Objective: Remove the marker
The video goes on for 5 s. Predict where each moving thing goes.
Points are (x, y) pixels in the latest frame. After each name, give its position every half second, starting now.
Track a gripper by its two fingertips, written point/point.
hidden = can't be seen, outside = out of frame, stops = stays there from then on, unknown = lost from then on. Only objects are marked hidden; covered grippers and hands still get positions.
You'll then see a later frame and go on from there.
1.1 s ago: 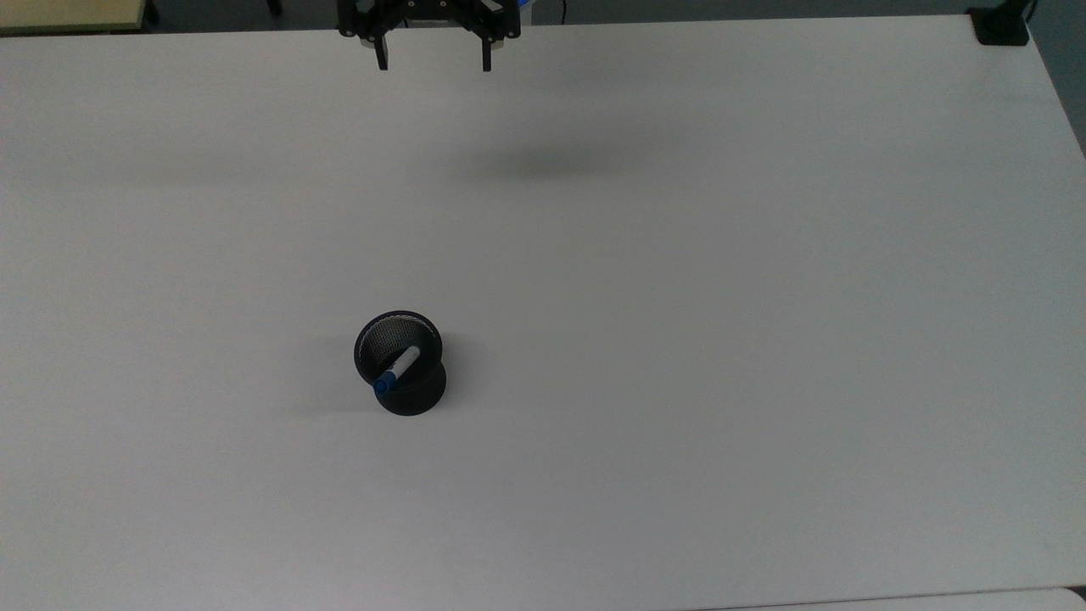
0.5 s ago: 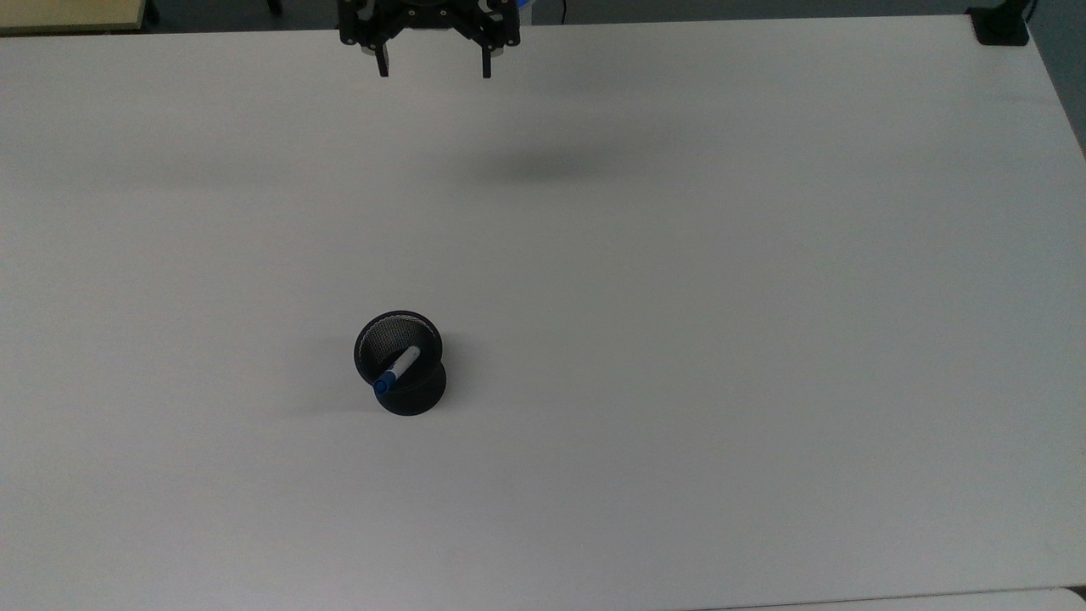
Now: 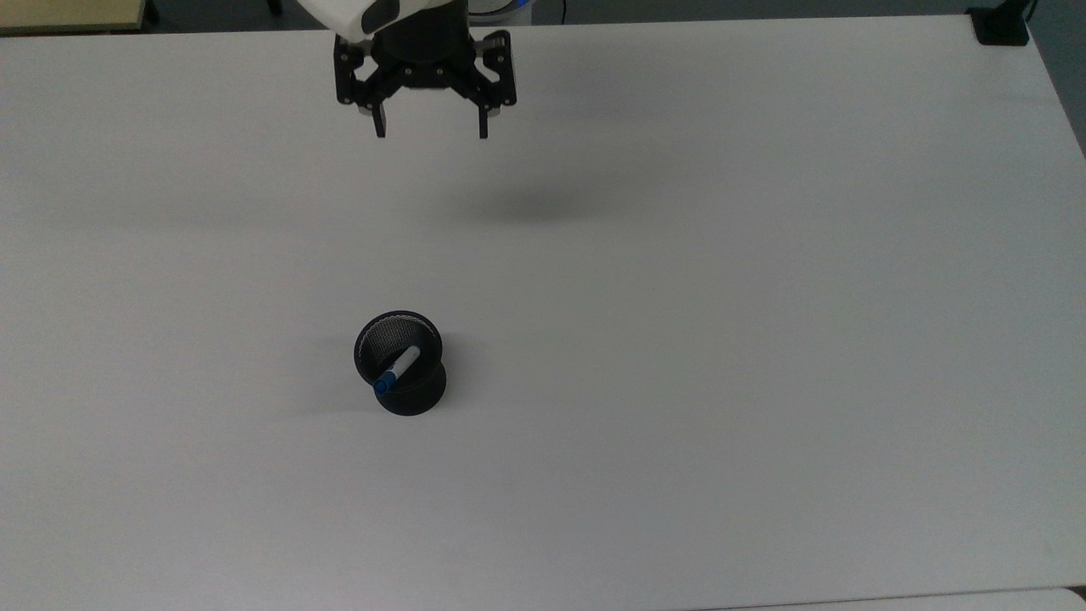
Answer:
white marker with blue cap: (397, 368) (397, 368) (397, 368) (397, 368) (397, 368) (397, 368) (397, 368) (378, 346) (386, 306) (468, 285) (521, 290)
gripper: (386, 133)/(479, 134) (344, 237)/(435, 242) (315, 318)/(404, 327) (325, 368)/(399, 381) (347, 384)/(405, 394) (373, 398)/(396, 402) (375, 400)/(391, 402) (353, 385)/(371, 388) (361, 350)/(379, 353) (468, 332)/(486, 333) (530, 341)/(545, 341)

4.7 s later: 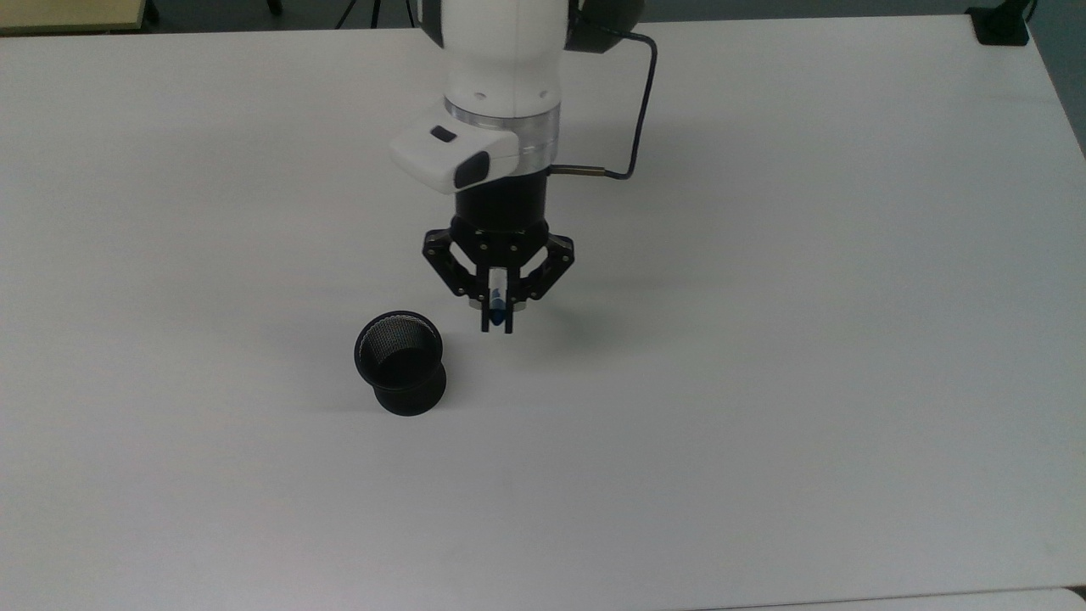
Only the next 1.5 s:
white marker with blue cap: (499, 280) (533, 295) (528, 321) (480, 342)
gripper: (491, 328)/(507, 329) (544, 347)/(559, 347) (544, 359)/(591, 357) (512, 292)/(595, 295)

